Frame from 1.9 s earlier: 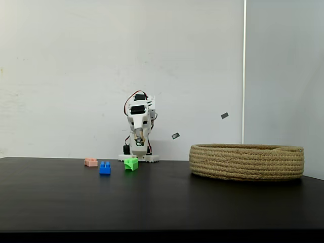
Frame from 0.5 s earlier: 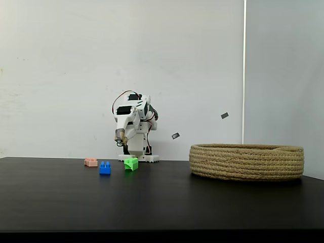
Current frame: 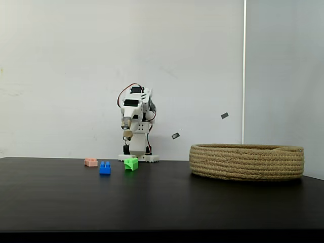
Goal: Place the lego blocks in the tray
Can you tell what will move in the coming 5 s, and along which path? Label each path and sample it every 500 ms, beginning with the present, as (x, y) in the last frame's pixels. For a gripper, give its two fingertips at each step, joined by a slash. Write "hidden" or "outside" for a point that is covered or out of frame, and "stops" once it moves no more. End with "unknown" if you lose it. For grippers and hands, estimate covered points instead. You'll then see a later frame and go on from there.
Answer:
green lego block: (131, 164) (131, 164) (130, 164) (129, 156) (128, 147) hidden hidden hidden hidden hidden hidden
blue lego block: (105, 168) (105, 168) (105, 168) (99, 168) (93, 168) stops
gripper: (128, 132)/(127, 122) (126, 149)/(134, 145) (122, 167)/(137, 165) (122, 170)/(128, 170) (133, 155)/(138, 152) (174, 125)/(176, 119) (211, 144)/(213, 138) (210, 153)/(212, 147) (142, 132)/(133, 120) (105, 159)/(99, 149) (99, 178)/(95, 173)

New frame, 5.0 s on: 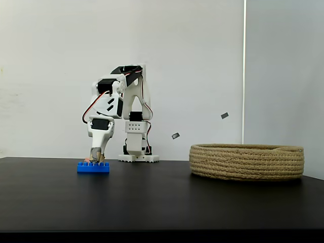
blue lego block: (93, 168) (126, 139) (159, 111) hidden hidden hidden hidden hidden hidden hidden hidden
gripper: (99, 178)/(95, 173) (97, 177)/(97, 176) (154, 114)/(153, 108) (215, 112)/(216, 103) (206, 129)/(204, 113) (132, 121)/(122, 88) (114, 150)/(83, 141) (111, 158)/(78, 151) (115, 165)/(83, 158) (114, 167)/(92, 161) (115, 167)/(98, 162)

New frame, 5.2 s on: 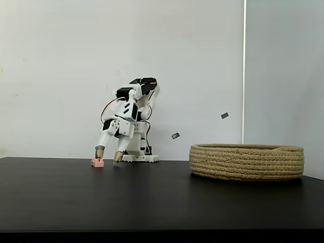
pink lego block: (97, 162) (97, 162) (97, 162) (97, 162) (97, 162) (96, 162) (129, 149) (189, 114) (226, 121) hidden hidden
gripper: (116, 166)/(101, 161) (116, 154)/(89, 142) (115, 160)/(83, 149) (110, 167)/(76, 161) (104, 174)/(69, 171) (101, 178)/(95, 177) (121, 153)/(116, 149) (190, 114)/(188, 108) (230, 126)/(230, 116) (211, 130)/(209, 117) (162, 108)/(162, 108)

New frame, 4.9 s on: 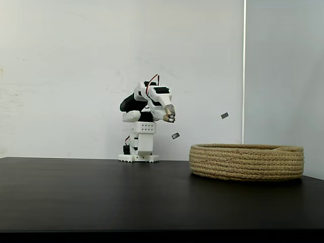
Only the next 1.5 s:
gripper: (170, 110)/(170, 110) (149, 133)/(149, 133) (151, 146)/(151, 146) (151, 146)/(151, 146)

